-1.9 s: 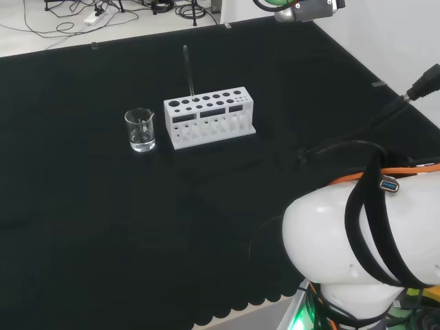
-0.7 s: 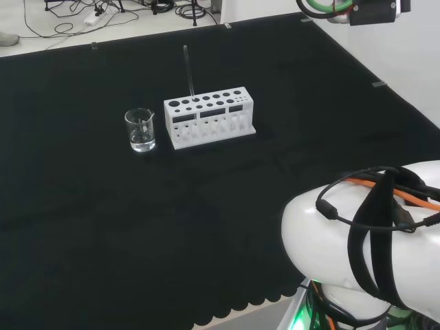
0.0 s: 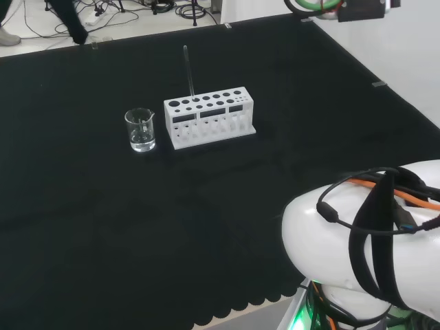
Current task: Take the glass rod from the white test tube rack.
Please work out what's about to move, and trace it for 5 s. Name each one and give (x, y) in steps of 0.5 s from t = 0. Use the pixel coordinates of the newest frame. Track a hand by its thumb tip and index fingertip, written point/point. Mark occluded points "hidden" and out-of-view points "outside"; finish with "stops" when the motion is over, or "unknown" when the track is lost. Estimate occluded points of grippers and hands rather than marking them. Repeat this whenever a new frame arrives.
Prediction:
robot hand: outside outside outside outside outside outside (172, 2)/(175, 0) (165, 6)/(168, 0) (159, 14)/(162, 0) (156, 30)/(157, 6) (159, 39)/(162, 12)

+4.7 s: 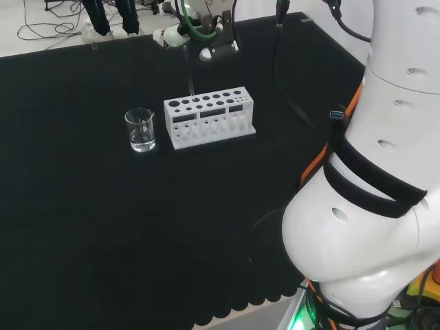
clear glass rod: (191, 87) (191, 87) (191, 87) (191, 87) (191, 87) (191, 87) (191, 87) (191, 85) (191, 82) (190, 77) (190, 70)
robot hand: (155, 36)/(155, 9) (162, 41)/(167, 14) (167, 45)/(175, 20) (169, 50)/(178, 28) (172, 55)/(180, 35) (178, 59)/(184, 46) (181, 61)/(186, 54) (181, 59)/(186, 53) (181, 55)/(186, 49) (181, 50)/(184, 44) (180, 44)/(184, 38)

